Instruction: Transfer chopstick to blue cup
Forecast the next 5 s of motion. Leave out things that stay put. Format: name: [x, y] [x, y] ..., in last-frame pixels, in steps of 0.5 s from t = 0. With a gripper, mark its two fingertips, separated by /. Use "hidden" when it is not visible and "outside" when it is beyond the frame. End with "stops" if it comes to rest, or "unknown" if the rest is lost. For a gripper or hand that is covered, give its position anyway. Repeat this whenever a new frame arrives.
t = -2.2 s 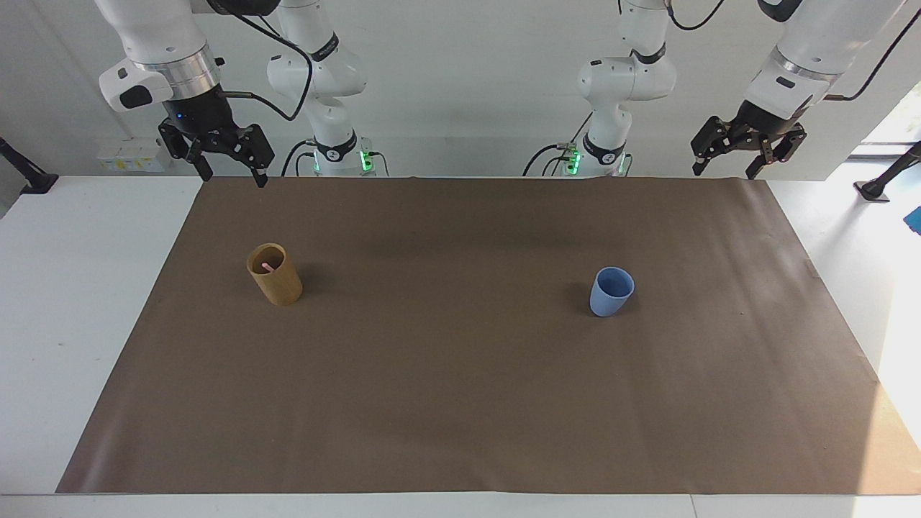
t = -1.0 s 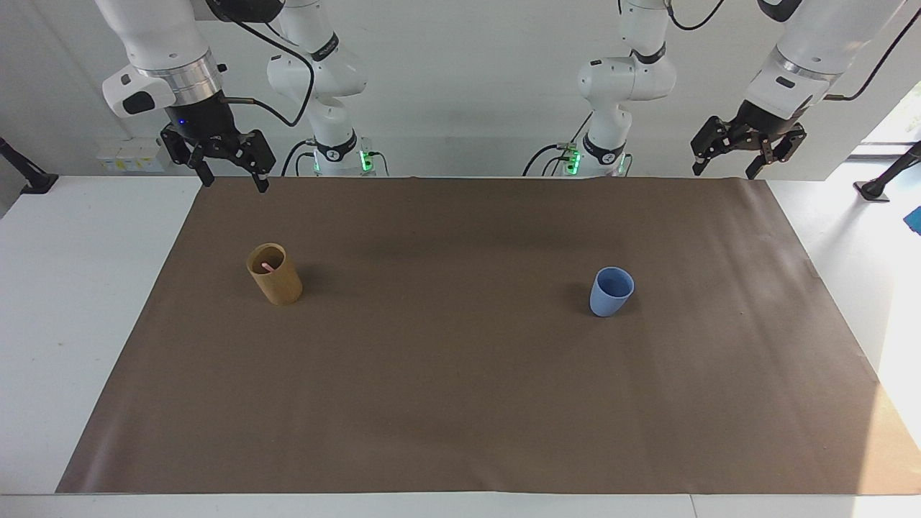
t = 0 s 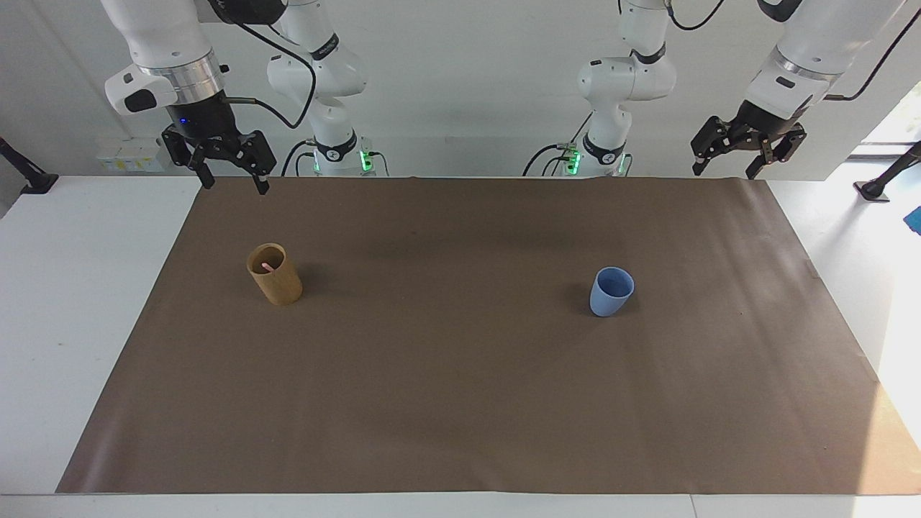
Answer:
blue cup: [612, 291] [612, 291] [612, 291] [612, 291] [612, 291] [612, 291] [612, 291] [612, 291] [609, 290] [570, 285] [506, 278]
robot's left gripper: [700, 171]/[750, 174] [700, 171]/[750, 174] [700, 171]/[750, 174] [700, 171]/[750, 174] [696, 179]/[745, 180] [630, 228]/[673, 227] [623, 277]/[662, 273] [612, 293]/[646, 289] [623, 294]/[625, 294] [590, 279]/[592, 279] [522, 276]/[524, 276]
robot's right gripper: [212, 186]/[263, 191] [210, 186]/[262, 192] [209, 188]/[260, 193] [209, 188]/[260, 193] [210, 189]/[261, 194] [210, 189]/[261, 195] [209, 191]/[260, 196] [212, 196]/[263, 202] [213, 207]/[263, 212] [212, 208]/[262, 213] [218, 240]/[271, 240]

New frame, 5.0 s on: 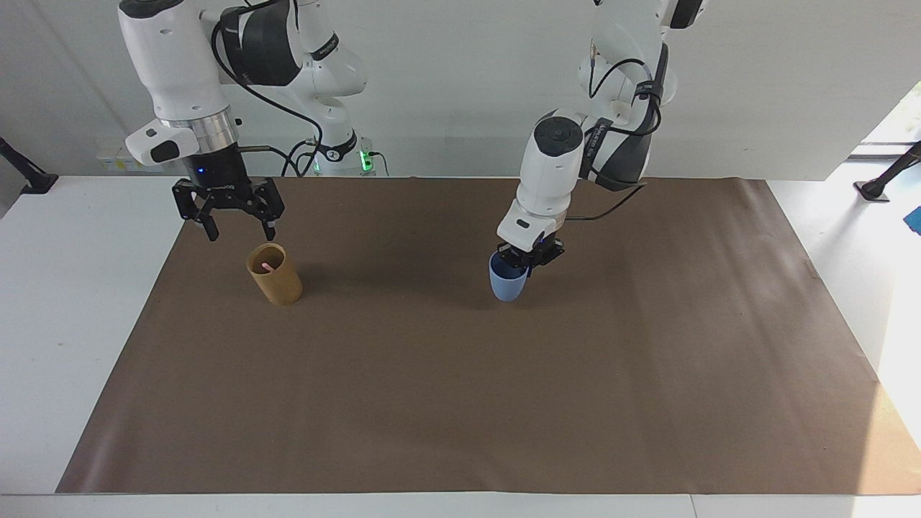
blue cup: [508, 278] [482, 285] [471, 289] stops
pink chopstick: [278, 279] [278, 279] [278, 279] [274, 277] [261, 266] [277, 250] [411, 239] [461, 251] [472, 268] [473, 270] [475, 285]
robot's left gripper: [525, 275]/[527, 275] [491, 285]/[493, 285] [477, 290]/[494, 288] [505, 279]/[546, 276] [609, 261]/[655, 263] [675, 235]/[723, 239] [701, 173]/[754, 178] stops
robot's right gripper: [217, 237]/[270, 237] [240, 271]/[289, 266] [255, 276]/[281, 271] [265, 264]/[269, 263] [225, 234]/[231, 233] [328, 219]/[333, 218] [434, 216]/[438, 215] [472, 240]/[477, 238] [474, 250]/[478, 249] [464, 254]/[482, 248] [415, 243]/[465, 229]

